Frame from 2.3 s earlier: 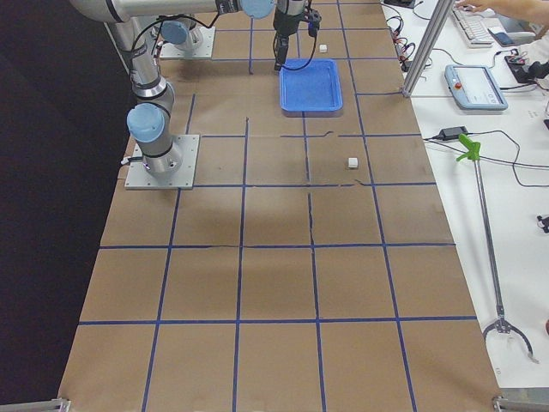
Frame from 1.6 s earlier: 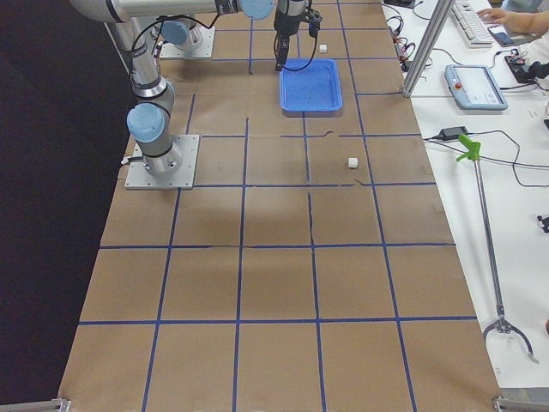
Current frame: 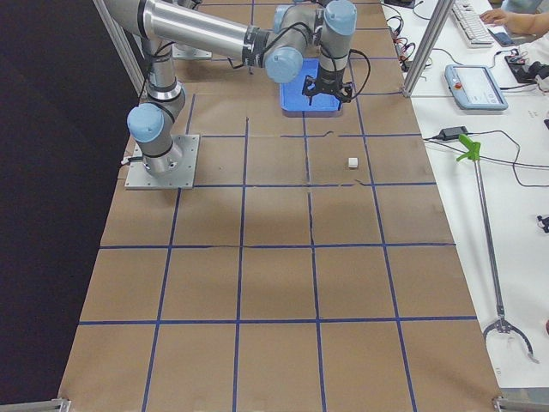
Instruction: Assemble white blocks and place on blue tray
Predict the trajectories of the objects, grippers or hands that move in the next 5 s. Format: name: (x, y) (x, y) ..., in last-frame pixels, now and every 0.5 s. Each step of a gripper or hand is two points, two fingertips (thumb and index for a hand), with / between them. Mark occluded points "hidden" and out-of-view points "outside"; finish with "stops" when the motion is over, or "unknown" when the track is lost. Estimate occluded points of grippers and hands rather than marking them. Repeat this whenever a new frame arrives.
white block: hidden hidden (323, 48) (318, 58) (312, 68) (309, 75) (306, 81) (306, 81) (306, 81) hidden hidden
robot's left gripper: (322, 42)/(323, 53) (322, 48)/(323, 53) (324, 46)/(323, 50) (323, 54)/(317, 57) (316, 69)/(309, 70) (313, 78)/(305, 78) (316, 75)/(301, 76) (316, 50)/(296, 51) (302, 11)/(281, 12) outside outside
robot's right gripper: (312, 104)/(338, 109) (331, 129)/(356, 129) (339, 151)/(363, 151) (337, 159)/(359, 158) (339, 162)/(360, 161) (345, 161)/(356, 160) (348, 153)/(357, 152) (331, 132)/(340, 131) (317, 109)/(326, 108) (316, 87)/(325, 87) (317, 80)/(325, 81)

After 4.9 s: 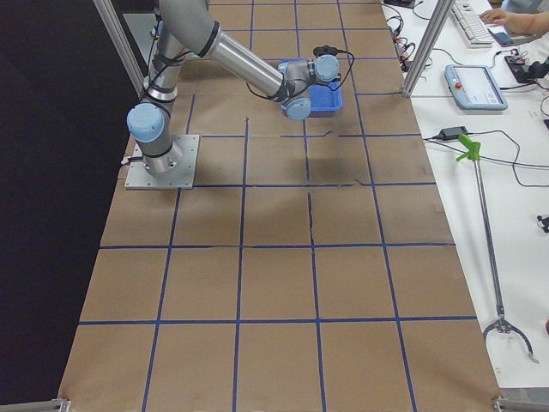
human hand: (489, 24)/(480, 17) outside outside outside outside (480, 15)/(467, 9) outside outside outside outside outside
robot's right gripper: (318, 80)/(325, 80) (312, 84)/(319, 84) (307, 85)/(314, 86) (303, 84)/(310, 85) stops

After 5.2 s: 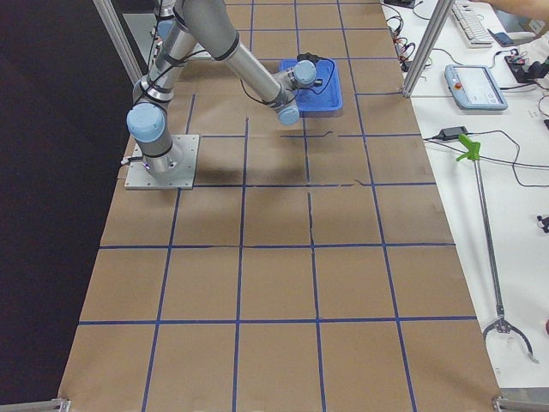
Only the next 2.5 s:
robot's right gripper: (302, 84)/(311, 85) (303, 82)/(321, 84) (309, 83)/(328, 90) (306, 87)/(321, 99) (298, 89)/(307, 105) (292, 69)/(296, 86)

